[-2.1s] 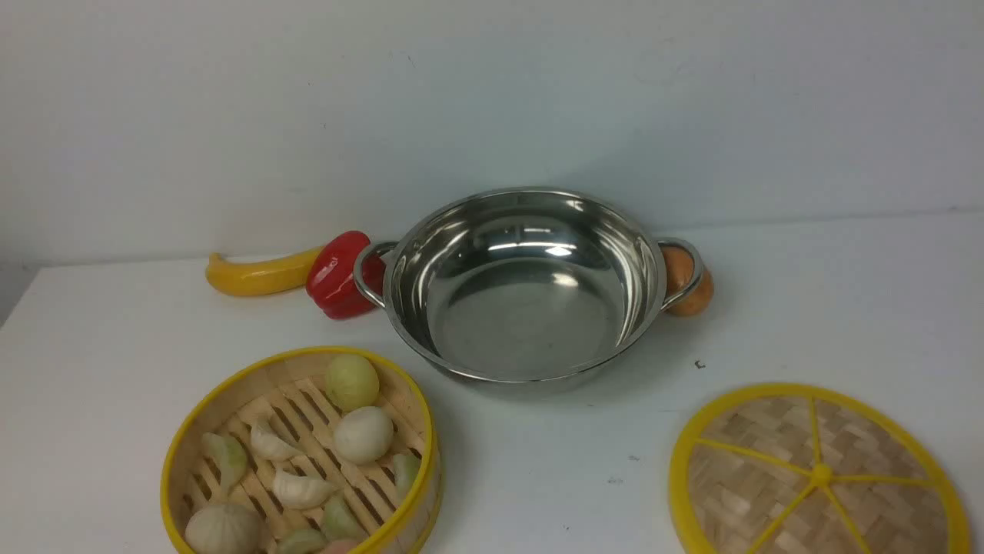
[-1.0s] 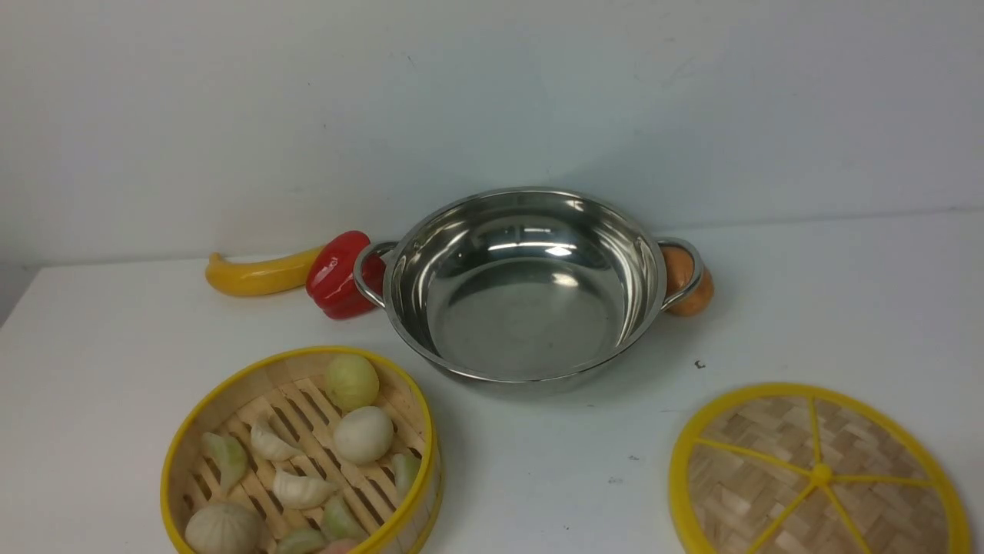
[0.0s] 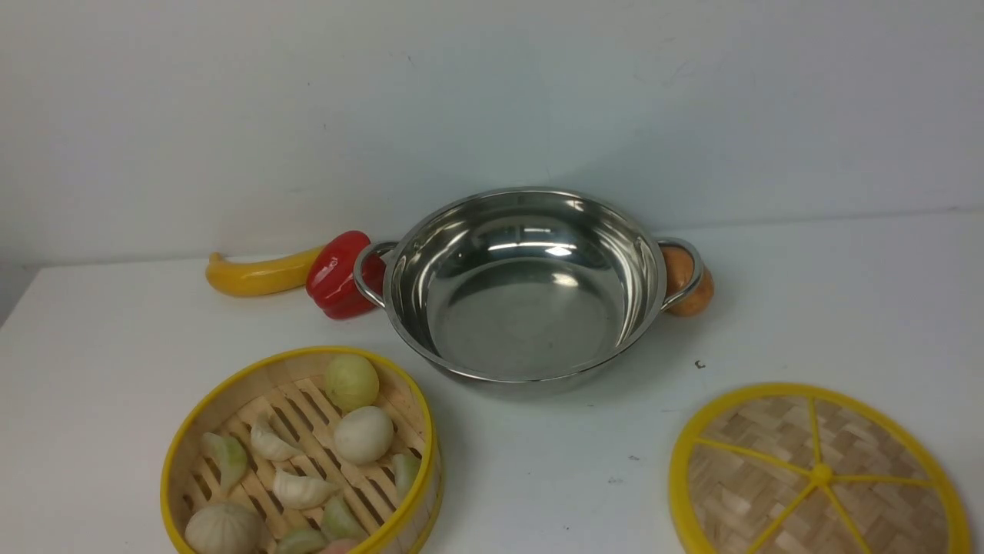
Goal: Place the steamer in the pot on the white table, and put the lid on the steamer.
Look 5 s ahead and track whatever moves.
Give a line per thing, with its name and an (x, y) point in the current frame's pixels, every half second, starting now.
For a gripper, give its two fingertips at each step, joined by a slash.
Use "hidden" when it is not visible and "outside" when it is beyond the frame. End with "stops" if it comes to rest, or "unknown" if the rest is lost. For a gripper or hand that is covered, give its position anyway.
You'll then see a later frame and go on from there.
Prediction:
bamboo steamer basket with dumplings: (301, 466) (301, 466) (301, 466) (301, 466) (301, 466) (301, 466) (301, 466) (301, 466) (301, 466) (295, 473) (280, 480)
robot's left gripper: outside outside outside/(15, 518) outside/(9, 472) outside (86, 472)/(125, 467) (148, 442)/(187, 436) (157, 463)/(205, 455) (173, 474)/(212, 468) (161, 486)/(198, 481) (172, 489)/(179, 488)

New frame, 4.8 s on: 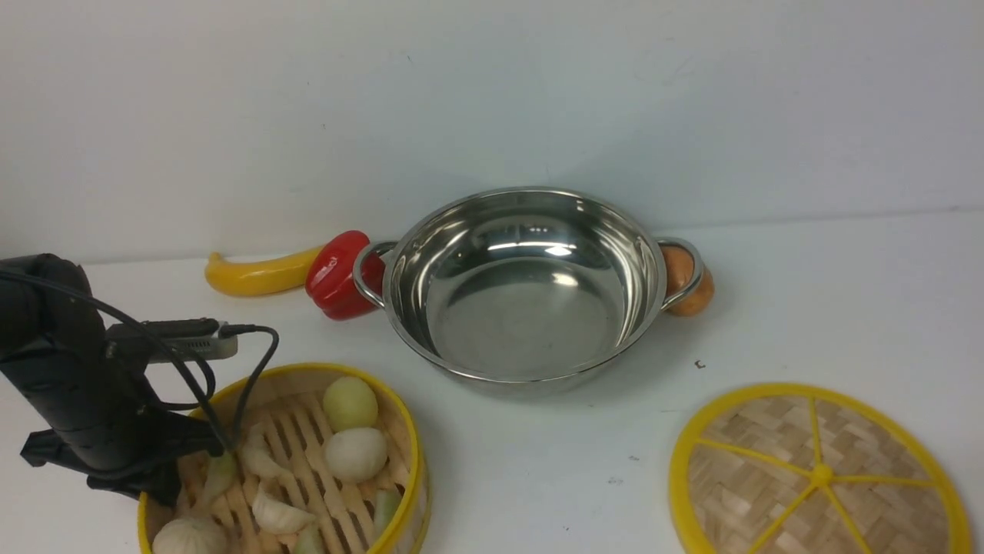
bamboo steamer basket with dumplings: (284, 483) (272, 474) (326, 357) (401, 252) (474, 224) (500, 256) (522, 283) stops
robot's left gripper: (174, 487)/(180, 486) (161, 469)/(168, 469) (185, 329)/(192, 329) (291, 218)/(297, 218) (388, 189)/(393, 189) (415, 227)/(419, 228) (442, 248)/(447, 249) (440, 246)/(467, 255) (394, 46)/(456, 58) outside outside

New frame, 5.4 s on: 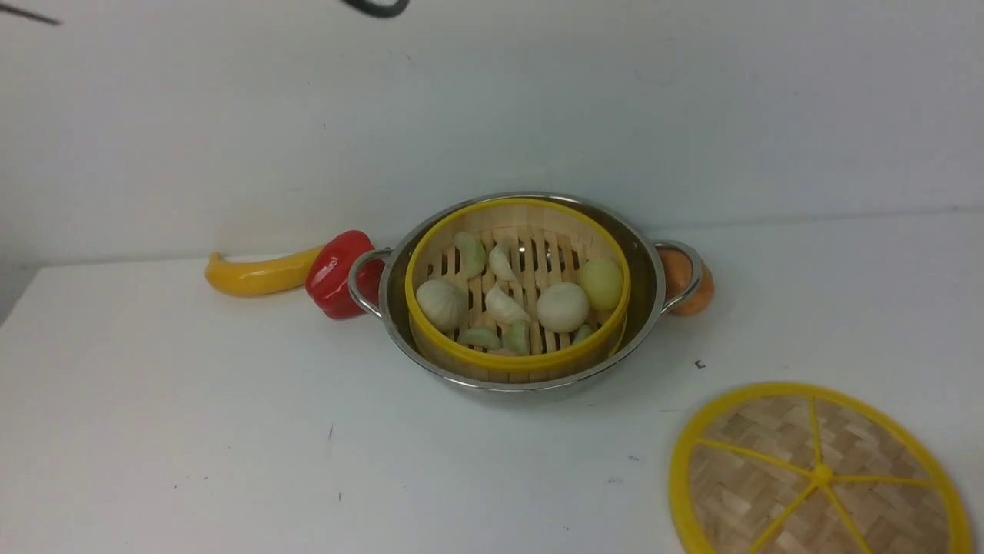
robot's left gripper: outside (112, 291)/(119, 290) outside outside outside stops
robot's right gripper: outside outside outside outside outside outside outside outside outside (860, 437)/(882, 420) (802, 484)/(831, 463)

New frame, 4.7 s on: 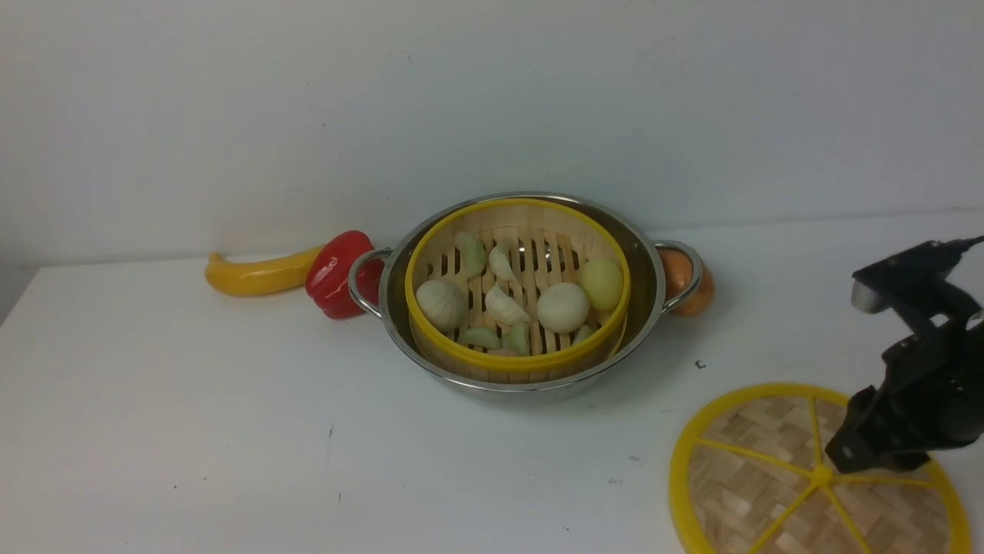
yellow-rimmed woven steamer lid: (821, 491) (821, 491) (821, 491) (833, 486) (732, 347) (602, 239) (529, 232) (521, 250) (527, 279) (516, 269) (525, 263)
robot's right gripper: (839, 461)/(862, 447) (815, 484)/(844, 462) (813, 485)/(840, 467) (821, 485)/(833, 475) (783, 309)/(796, 300) (574, 197)/(584, 186) (526, 209)/(536, 200) (520, 236)/(530, 227) (522, 253)/(532, 244) (512, 251)/(521, 241) (519, 242)/(529, 232)

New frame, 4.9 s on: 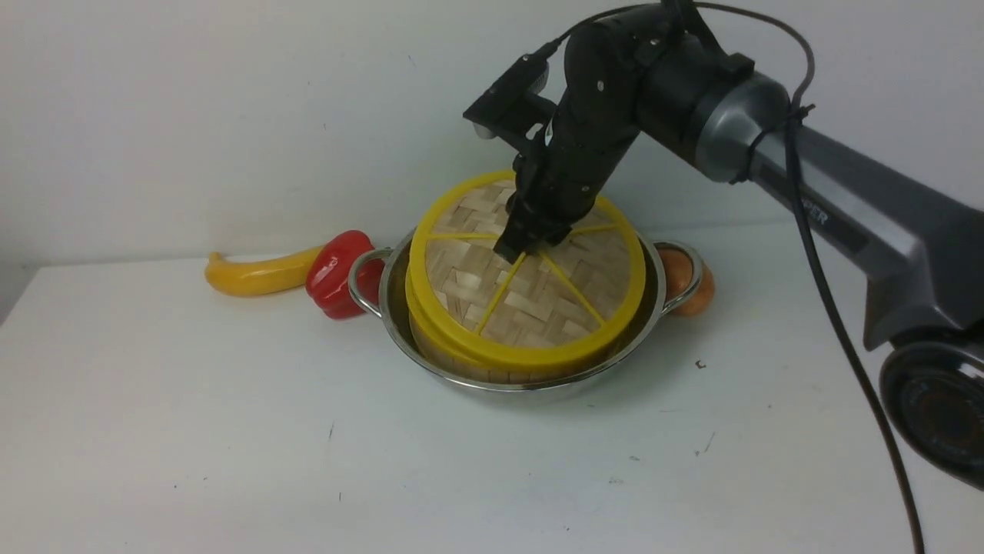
yellow-rimmed woven steamer lid: (527, 269) (514, 235) (523, 263) (525, 271) (522, 269) (514, 260) (514, 265) stops
robot's right gripper: (522, 248)/(531, 237) (509, 215)/(519, 205) (517, 239)/(527, 229) (518, 248)/(527, 238) (518, 251)/(527, 240) (511, 238)/(519, 226) (503, 239)/(512, 228) (507, 246)/(516, 234) (506, 248)/(515, 237) (502, 248)/(515, 232) (507, 110)/(552, 67)

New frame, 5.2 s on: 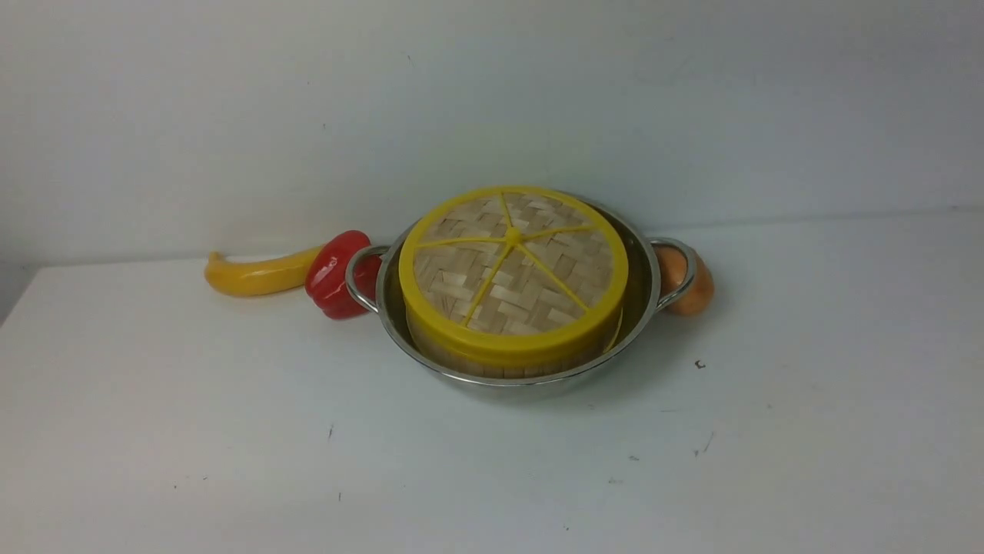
robot's right gripper: outside outside (946, 81)/(954, 80) outside outside outside outside outside stops

